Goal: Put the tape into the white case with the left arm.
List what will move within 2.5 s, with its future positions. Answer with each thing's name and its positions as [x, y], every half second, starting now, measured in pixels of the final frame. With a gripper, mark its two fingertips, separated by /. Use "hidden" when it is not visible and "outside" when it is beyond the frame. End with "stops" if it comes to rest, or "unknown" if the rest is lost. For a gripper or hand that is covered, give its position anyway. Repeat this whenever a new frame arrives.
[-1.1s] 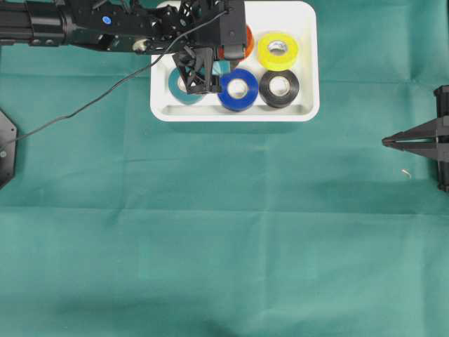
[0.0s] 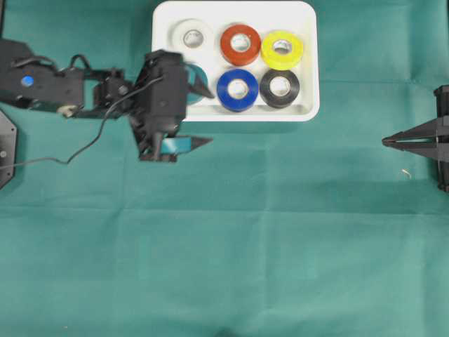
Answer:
robot's left gripper: [213, 93]/[211, 142] [181, 119]/[178, 168] [171, 120]/[168, 169] [131, 115]/[127, 165] [103, 110]/[98, 162] [83, 108]/[77, 160]

